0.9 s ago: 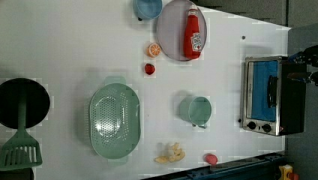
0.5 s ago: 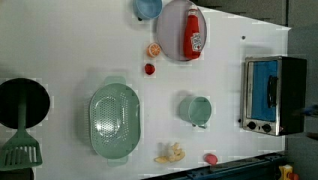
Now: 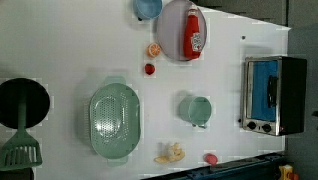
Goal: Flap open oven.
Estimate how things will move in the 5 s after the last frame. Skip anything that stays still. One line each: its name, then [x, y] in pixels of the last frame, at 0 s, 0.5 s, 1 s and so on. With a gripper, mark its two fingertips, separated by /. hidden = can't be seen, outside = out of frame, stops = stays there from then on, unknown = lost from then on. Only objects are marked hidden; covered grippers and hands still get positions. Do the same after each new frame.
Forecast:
blue oven door with black handle: [263, 91] [263, 91] [263, 91] [263, 91] [263, 91] [263, 91] [263, 91] [263, 91] [261, 91] [254, 90] [244, 90]
robot gripper: [312, 114]/[316, 121] [305, 111]/[309, 116] [298, 107]/[300, 111] [292, 104]/[293, 107] [285, 99]/[286, 102] [278, 95]/[279, 98] [274, 92]/[274, 95] [272, 92]/[272, 95] [262, 91]/[262, 94] [245, 90]/[245, 93] [230, 89]/[230, 92]

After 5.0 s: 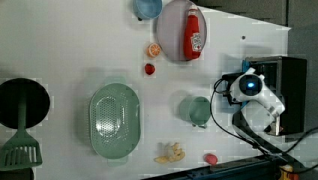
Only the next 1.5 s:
blue oven door with black handle: [245, 90] [238, 90] stops
robot gripper: [231, 89]/[231, 92] [222, 88]/[222, 91] [222, 87]/[222, 90] [222, 86]/[222, 89]

